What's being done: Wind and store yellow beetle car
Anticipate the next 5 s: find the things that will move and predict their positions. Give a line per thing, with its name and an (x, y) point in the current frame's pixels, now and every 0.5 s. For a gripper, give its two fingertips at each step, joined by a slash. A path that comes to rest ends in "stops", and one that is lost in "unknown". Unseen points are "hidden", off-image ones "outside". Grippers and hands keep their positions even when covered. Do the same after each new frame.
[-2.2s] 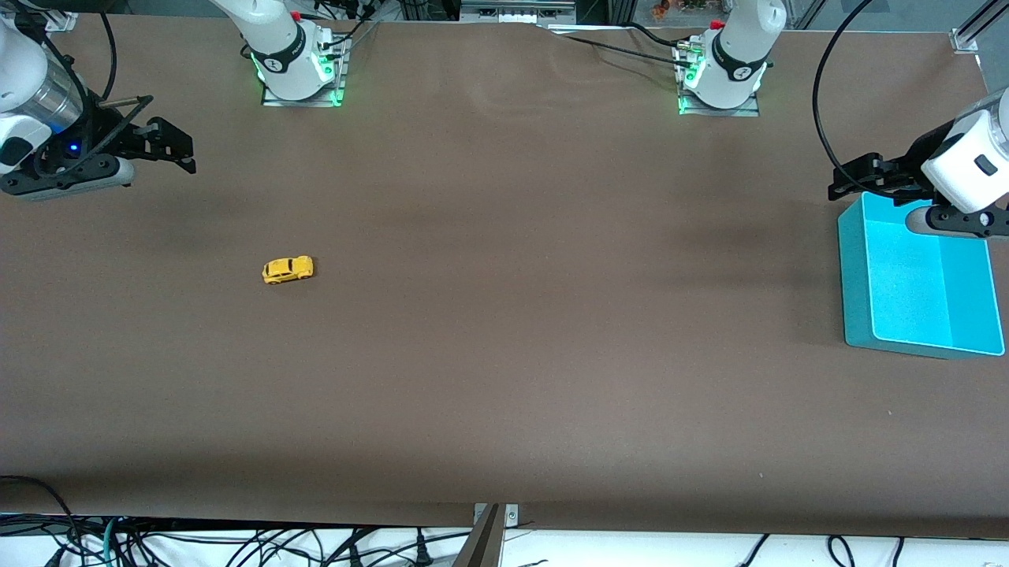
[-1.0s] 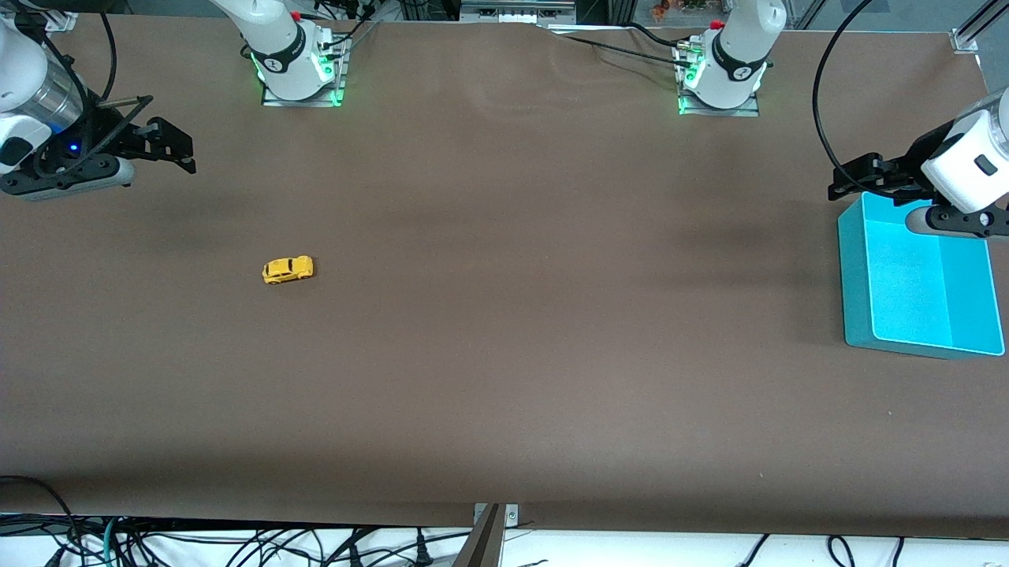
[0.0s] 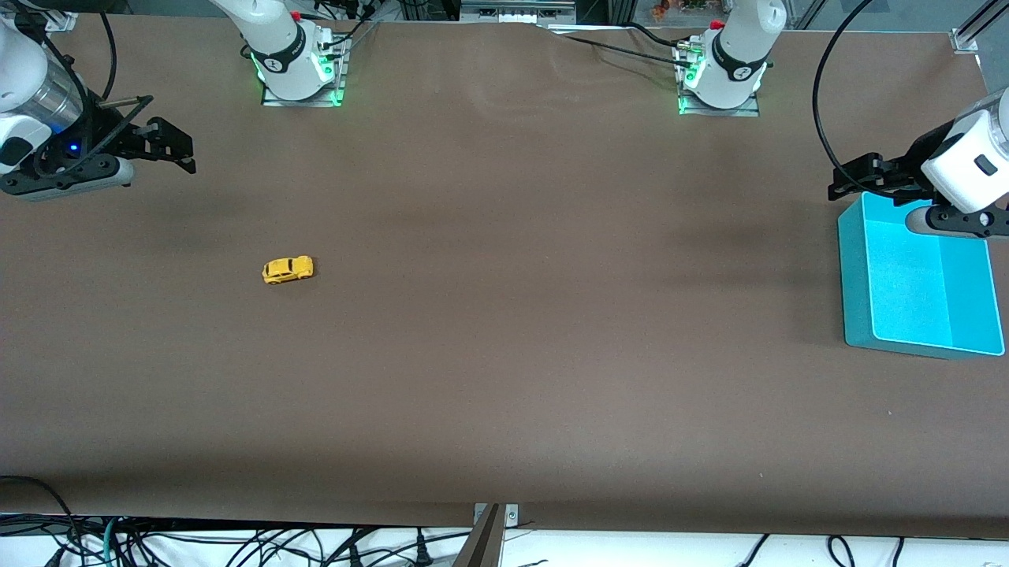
yellow beetle toy car: (288, 269) (288, 269) (288, 269) (288, 269) (288, 269) (288, 269) (291, 270) (291, 272) (288, 273) (284, 275) (267, 276)
left gripper: (194, 172)/(129, 186) (217, 188)/(161, 205) (252, 213)/(213, 248) (266, 245)/(247, 279) (280, 257)/(270, 290) (287, 261)/(281, 288) (289, 262)/(285, 283) (288, 264)/(285, 284) (284, 265)/(281, 285) (280, 267)/(277, 286) (261, 268)/(259, 288)

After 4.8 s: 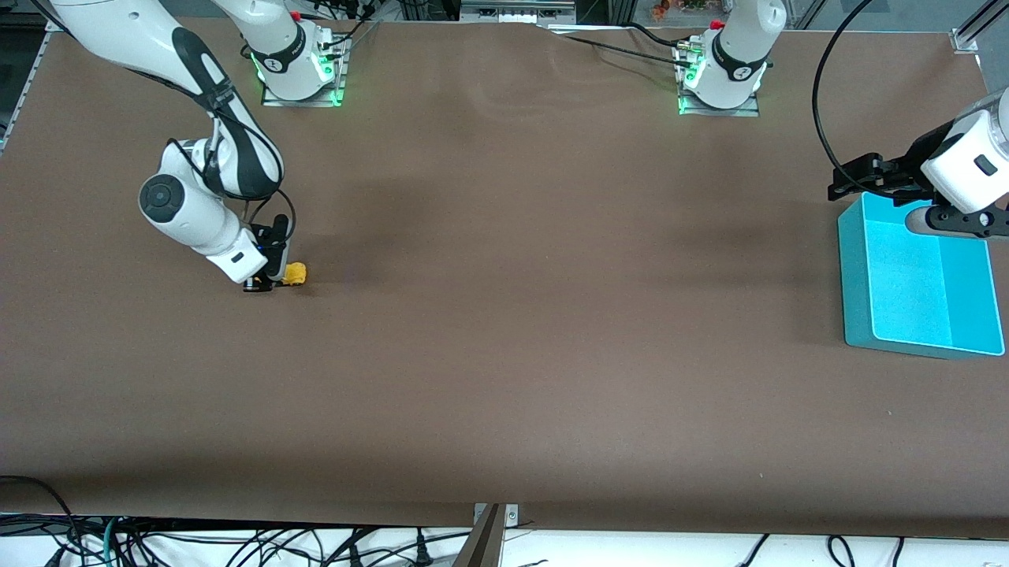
yellow beetle toy car: (282, 276) (249, 277) (216, 279) (215, 279) (221, 277) (242, 276) (348, 266) (493, 251) (638, 237) (738, 227) (763, 224)
left gripper: (277, 268)/(274, 287) (243, 269)/(240, 289) (208, 271)/(207, 291) (207, 270)/(206, 292) (216, 263)/(216, 297) (214, 262)/(217, 304) (185, 250)/(182, 297) (146, 235)/(127, 285) (108, 220)/(71, 273) (102, 196)/(45, 245) (148, 156)/(74, 178)
right gripper: (829, 198)/(895, 205) (829, 198)/(895, 205) (829, 198)/(895, 205) (829, 198)/(895, 205) (829, 198)/(895, 205) (829, 198)/(895, 205) (829, 199)/(895, 205) (826, 199)/(893, 208) (824, 200)/(890, 210) (814, 195)/(870, 221) (806, 186)/(836, 241)

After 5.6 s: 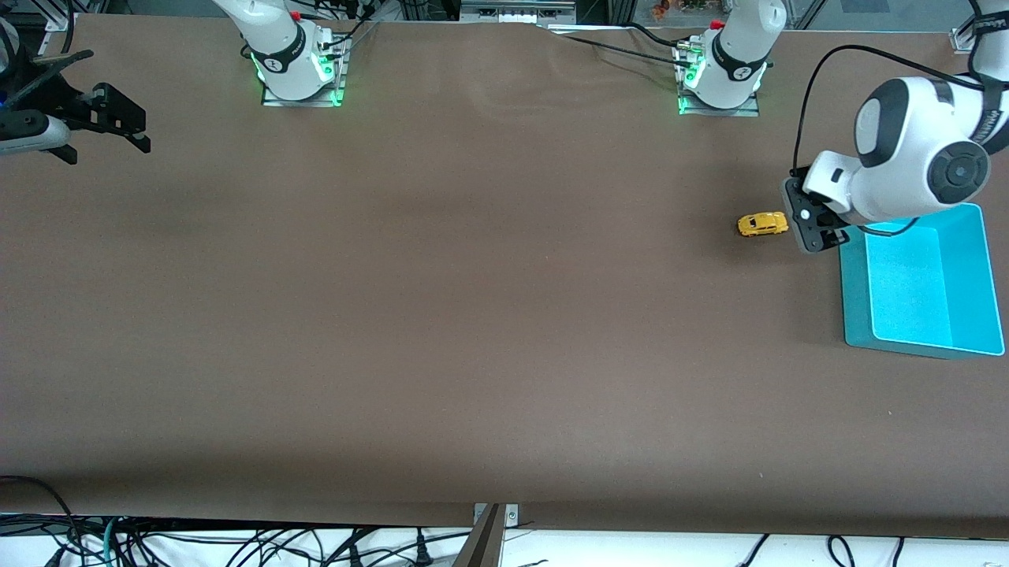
yellow beetle toy car: (763, 224) (763, 224) (763, 224) (763, 224) (763, 224) (765, 227) (768, 228) (806, 225) (870, 243) (897, 259) (889, 268)
left gripper: (150, 151)/(76, 164) (150, 151)/(77, 164) (151, 151)/(79, 164) (143, 153)/(71, 166) (143, 153)/(73, 170) (150, 155)/(79, 172) (151, 159)/(82, 176) (152, 159)/(82, 176) (159, 163)/(89, 172) (180, 167)/(112, 173) (183, 169)/(115, 175)
right gripper: (787, 195)/(806, 243) (775, 202)/(790, 238) (765, 205)/(778, 235) (759, 208)/(771, 238) (757, 213)/(766, 244) (765, 219)/(770, 239) (769, 219)/(774, 239) (813, 216)/(816, 238) (879, 232)/(882, 256) (906, 248)/(908, 271) (894, 257)/(894, 280)

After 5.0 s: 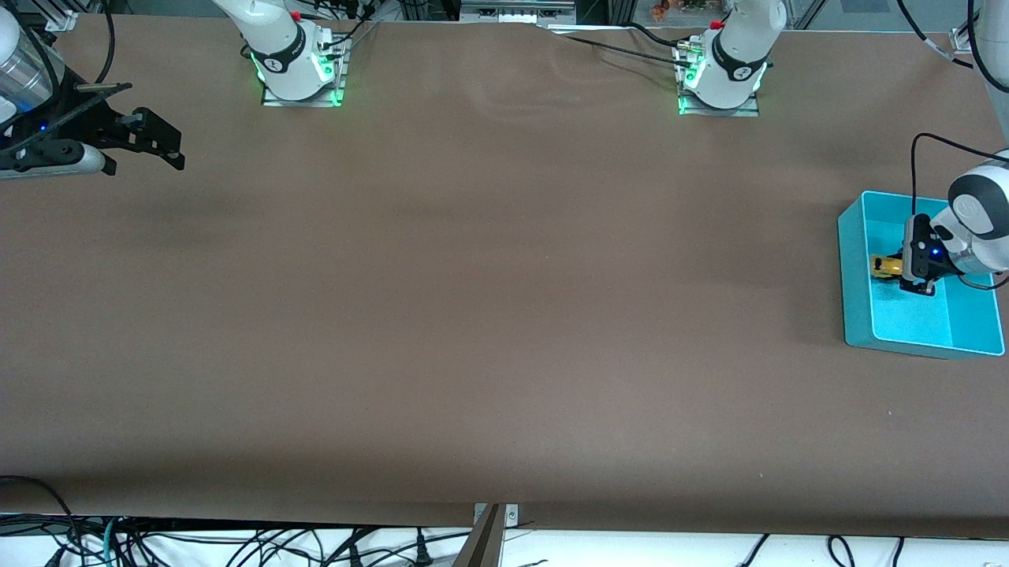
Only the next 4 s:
right gripper: (894, 257)/(894, 280) (897, 249)/(902, 282) (900, 241)/(909, 283) (903, 234)/(917, 285) (842, 226)/(875, 272) (780, 218)/(833, 255) (790, 203)/(852, 220) (813, 195)/(879, 203) (821, 195)/(889, 202)

